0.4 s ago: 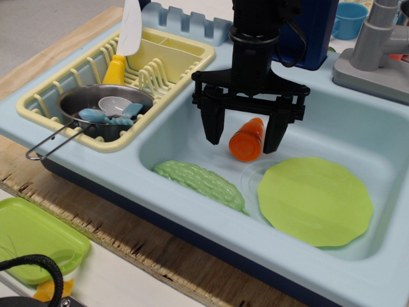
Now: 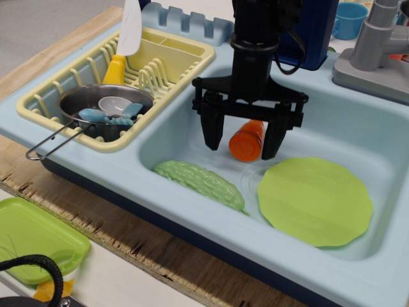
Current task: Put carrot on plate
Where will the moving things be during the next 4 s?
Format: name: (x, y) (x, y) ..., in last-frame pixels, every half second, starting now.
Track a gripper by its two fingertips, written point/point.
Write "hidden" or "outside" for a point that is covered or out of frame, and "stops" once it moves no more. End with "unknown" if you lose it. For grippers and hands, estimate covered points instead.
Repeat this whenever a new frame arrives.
orange toy carrot: (247, 140) (248, 140) (249, 140) (247, 133) (253, 128) (272, 132) (289, 141) (288, 178) (293, 194)
black robot gripper: (213, 148)/(267, 158) (220, 144)/(267, 153) (227, 140)/(267, 148) (228, 132)/(265, 139) (233, 127)/(272, 134) (251, 132)/(292, 140) (267, 143)/(309, 151) (266, 177)/(310, 187) (270, 195)/(313, 206)

